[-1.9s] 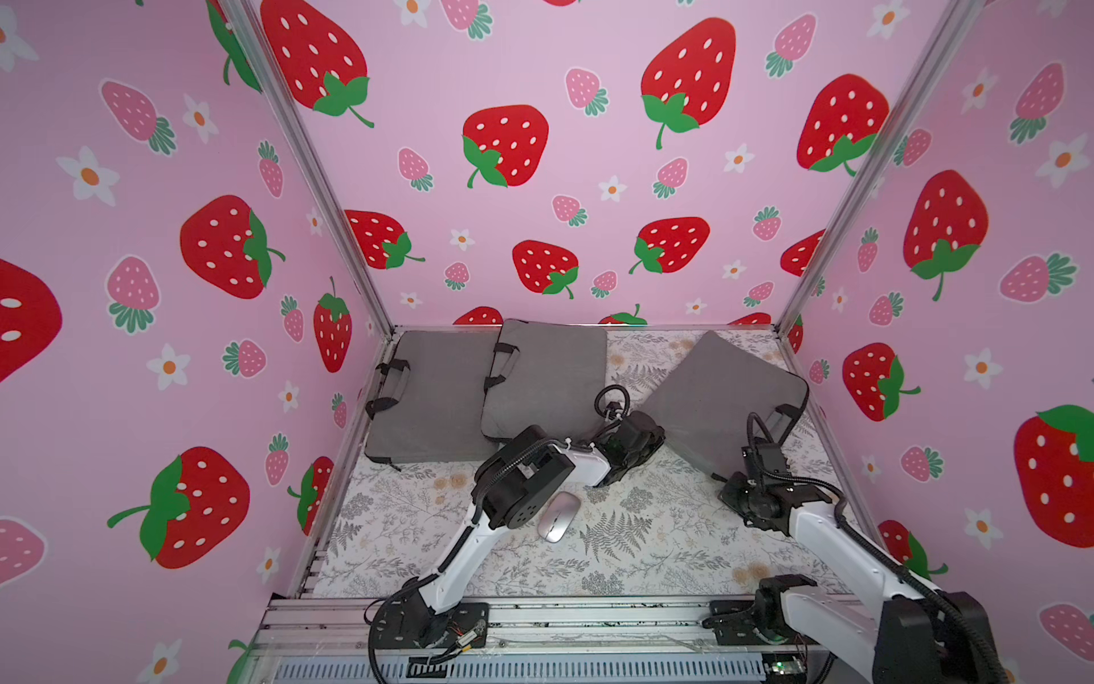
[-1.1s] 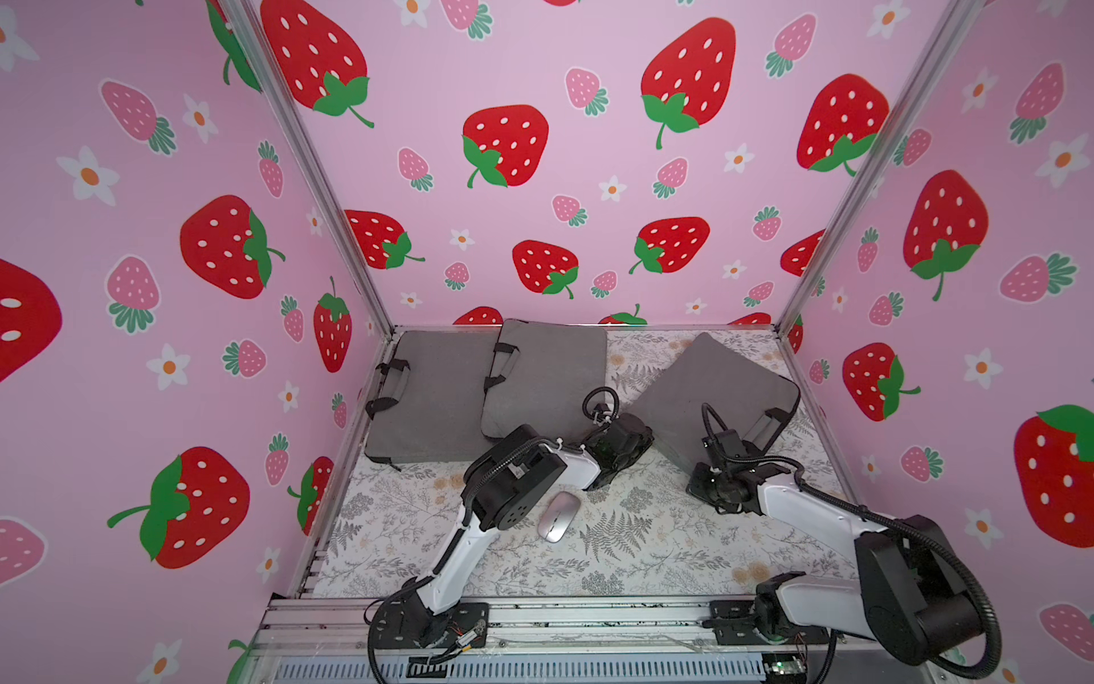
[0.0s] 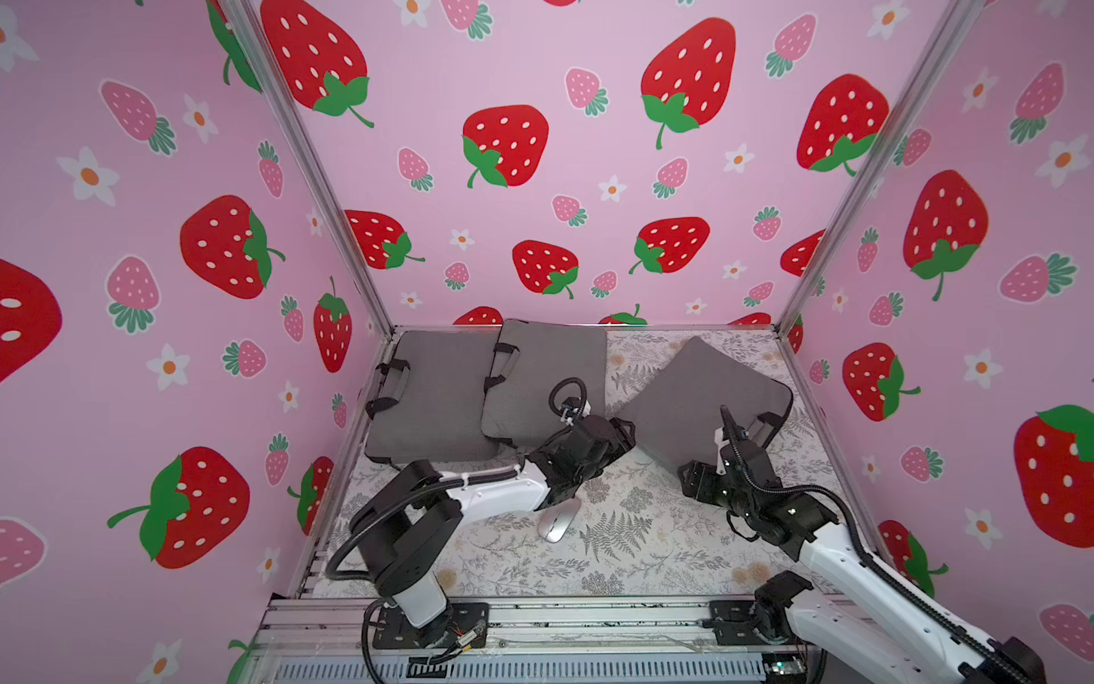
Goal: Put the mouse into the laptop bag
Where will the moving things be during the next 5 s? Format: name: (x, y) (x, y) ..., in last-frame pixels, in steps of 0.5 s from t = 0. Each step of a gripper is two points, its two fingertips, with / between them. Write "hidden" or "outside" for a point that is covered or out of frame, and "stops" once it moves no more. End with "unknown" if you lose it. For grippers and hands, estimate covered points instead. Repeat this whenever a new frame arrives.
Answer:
silver computer mouse: (559, 516) (559, 516) (557, 519) (556, 520) hidden hidden hidden hidden hidden hidden (783, 479)
robot's left gripper: (613, 441)/(634, 426) (485, 470)/(519, 454) (424, 498)/(464, 474) (418, 510)/(458, 486) (430, 505)/(468, 483) (533, 481)/(565, 471) (732, 459)/(765, 472) (727, 437)/(761, 453) (738, 442)/(770, 463) (751, 448)/(752, 449) (762, 423)/(764, 424)
robot's right gripper: (679, 471)/(708, 478) (599, 515)/(633, 508) (532, 513)/(564, 503) (530, 530)/(561, 514) (535, 530)/(558, 516) (687, 441)/(715, 444) (812, 479)/(842, 501) (807, 489)/(832, 513) (792, 474)/(814, 497) (791, 474)/(813, 496) (781, 468)/(802, 490)

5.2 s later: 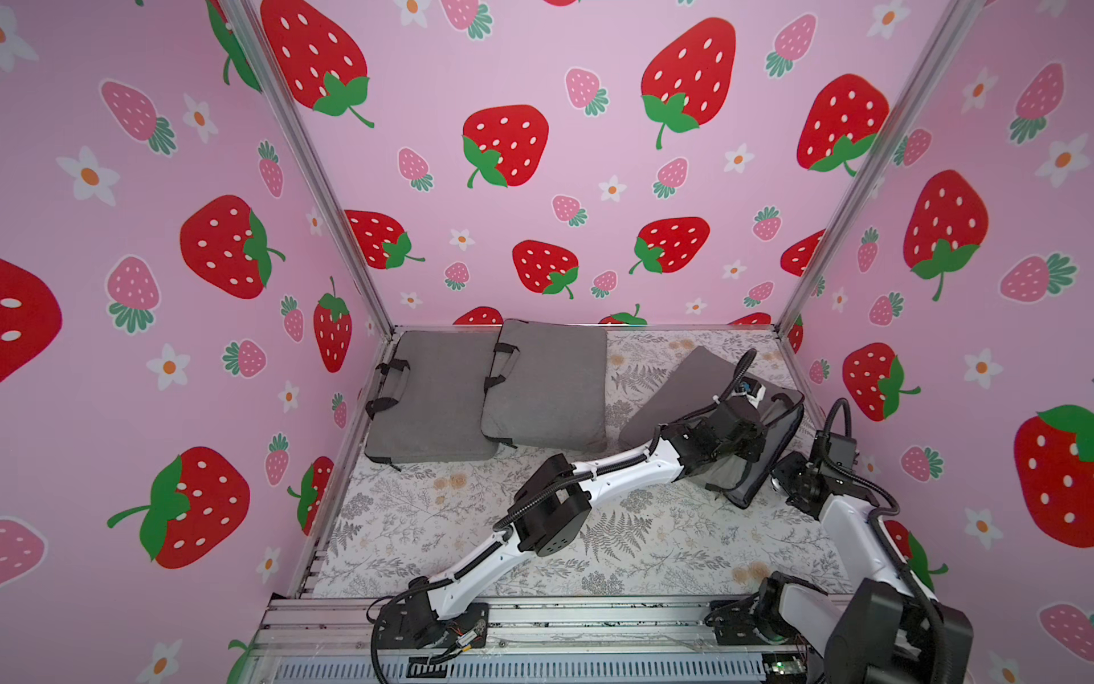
silver computer mouse: (783, 479) (785, 445) (776, 438) hidden hidden hidden hidden hidden hidden hidden hidden
grey laptop bag: (711, 424) (711, 426) (711, 426) (711, 426) (712, 427) (714, 429) (711, 425) (698, 410) (692, 401) stops
robot's left gripper: (763, 429)/(765, 430) (761, 434)/(763, 435) (761, 432)/(763, 433) (761, 430)/(763, 431) (758, 430)/(769, 433) (715, 425)/(755, 434) (599, 457)/(635, 445) (598, 454)/(630, 437) (565, 457)/(597, 437) (532, 469)/(563, 447) (532, 473)/(561, 449)
robot's right gripper: (779, 466)/(797, 488) (782, 428)/(796, 449) (776, 415)/(789, 438) (775, 412)/(783, 429) (784, 429)/(798, 452) (752, 427)/(771, 448) (725, 446)/(744, 464) (697, 418)/(718, 431) (666, 462)/(696, 466) (675, 499)/(702, 501) (679, 487)/(699, 491)

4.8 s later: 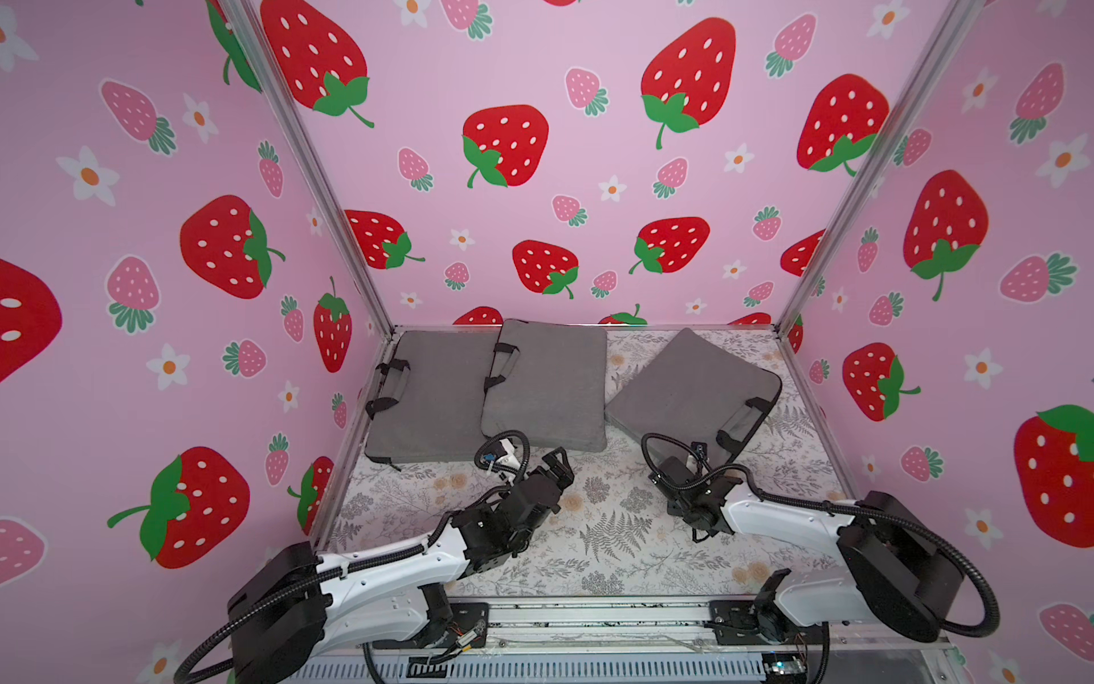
grey laptop bag: (692, 398) (692, 398) (692, 398) (696, 404) (704, 407) (720, 409) (727, 412) (721, 417) stops
robot's left gripper: (532, 473)/(563, 450) (537, 473)/(566, 449) (569, 464)/(598, 442) (630, 462)/(653, 441) (655, 445)/(656, 445) (658, 423)/(659, 422) (636, 421)/(650, 406) (659, 457)/(675, 443) (635, 456)/(651, 439) (642, 477)/(657, 461) (662, 465)/(663, 464)
robot's right gripper: (679, 493)/(704, 497) (682, 485)/(690, 487) (688, 489)/(689, 489) (681, 491)/(682, 491) (674, 493)/(675, 493) (675, 492)/(676, 493) (671, 488)/(672, 488) (664, 484)/(665, 484) stops

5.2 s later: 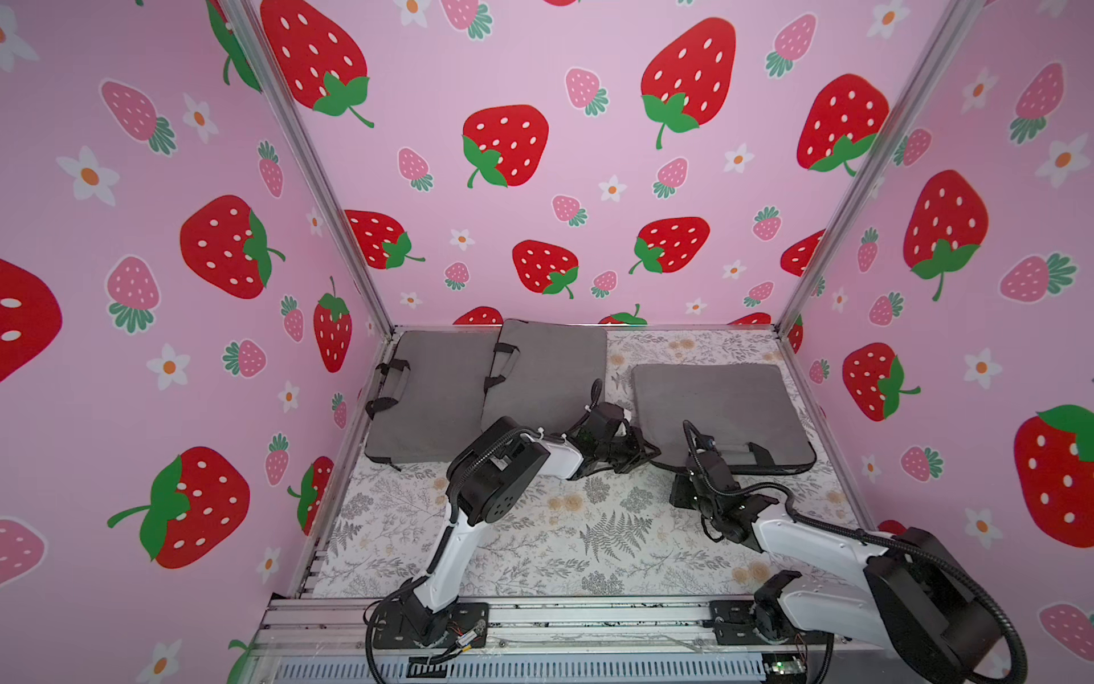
grey laptop bag: (720, 416) (724, 413) (713, 395) (673, 368) (677, 381) (675, 388) (675, 389) (674, 393) (680, 398) (692, 397) (699, 400)
robot's left gripper: (658, 453)/(659, 452) (658, 432)/(659, 431) (618, 380)/(619, 378) (616, 385)/(617, 383) (626, 410)/(628, 409) (619, 419)/(621, 418) (619, 419)/(620, 418) (613, 420)/(614, 419) (610, 402)/(611, 401) (610, 378)/(617, 364) (614, 406)/(631, 378)
robot's right gripper: (678, 481)/(679, 481) (704, 471)/(705, 471) (724, 498)/(725, 498) (696, 489)/(706, 493) (673, 465)/(690, 470) (650, 449)/(668, 451) (651, 444)/(653, 444) (677, 452)/(678, 453) (721, 464)/(722, 465) (734, 476)/(735, 476) (712, 484)/(713, 484)

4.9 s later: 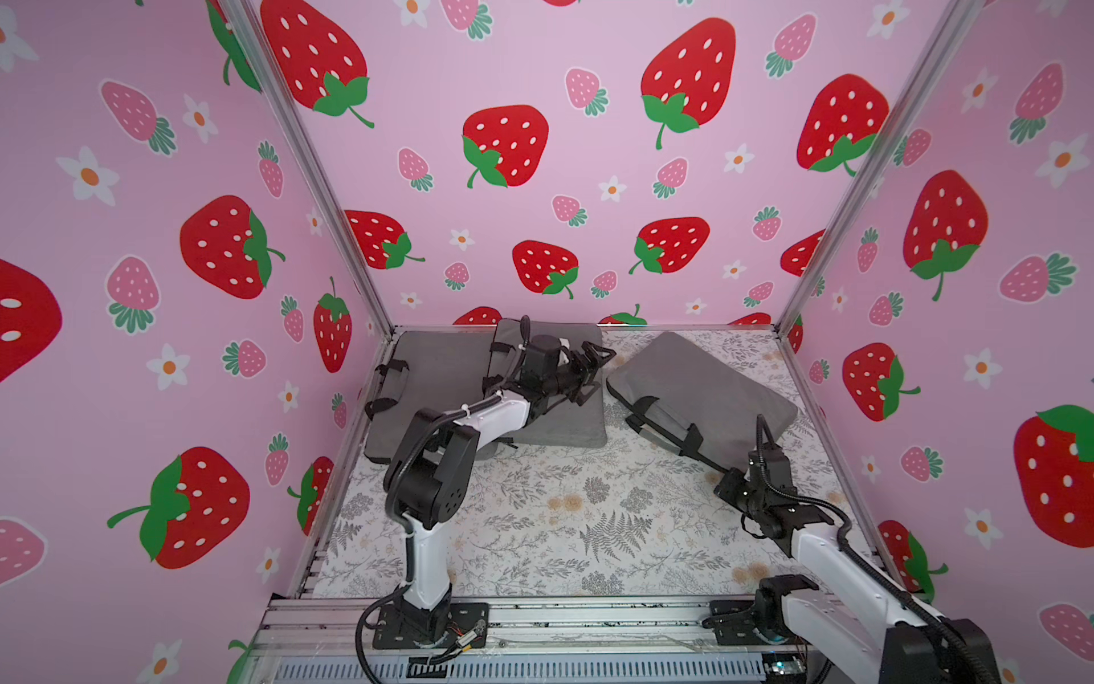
robot's left gripper: (602, 384)/(617, 354) (619, 478)/(642, 457) (647, 474)/(664, 461) (665, 464)/(666, 464) (662, 458)/(663, 457) (659, 450)/(660, 449) (644, 441)/(653, 432) (656, 456)/(668, 444) (663, 456)/(664, 454) (644, 455)/(659, 442) (529, 406)/(553, 393)
robot's right gripper: (722, 482)/(724, 483) (679, 484)/(680, 484) (660, 487)/(662, 487) (655, 489)/(656, 489) (663, 488)/(664, 488) (664, 486)/(665, 486) (661, 484)/(662, 484) (662, 485)/(663, 485) (677, 483)/(678, 483) (680, 477)/(700, 485) (667, 470)/(693, 476)

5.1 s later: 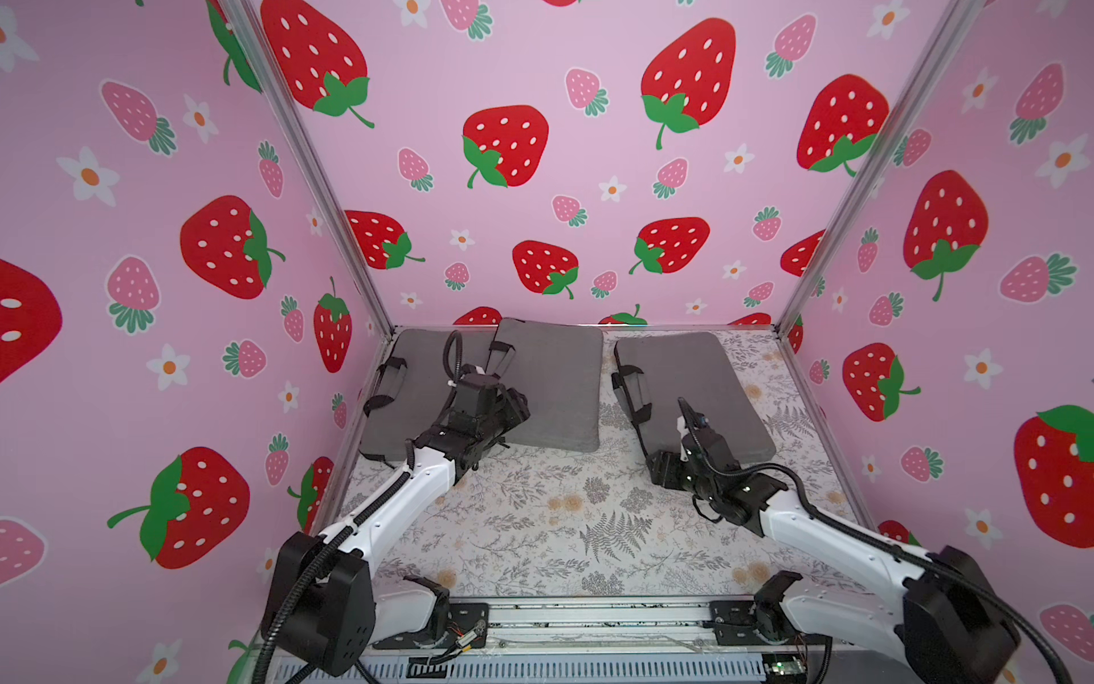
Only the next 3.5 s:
grey laptop bag: (540, 383) (542, 383) (549, 385) (568, 393) stops
robot's left gripper: (503, 413)/(527, 398) (463, 425)/(485, 410) (492, 411)/(499, 407) (492, 415)/(527, 399) (433, 417)/(471, 396) (400, 454)/(441, 437) (423, 434)/(463, 425) (426, 429)/(466, 421)
robot's right gripper: (648, 459)/(675, 463) (579, 427)/(602, 430) (593, 429)/(595, 429) (607, 427)/(641, 430) (677, 375)/(725, 375) (722, 430)/(766, 428) (739, 422)/(784, 427) (737, 421)/(782, 426)

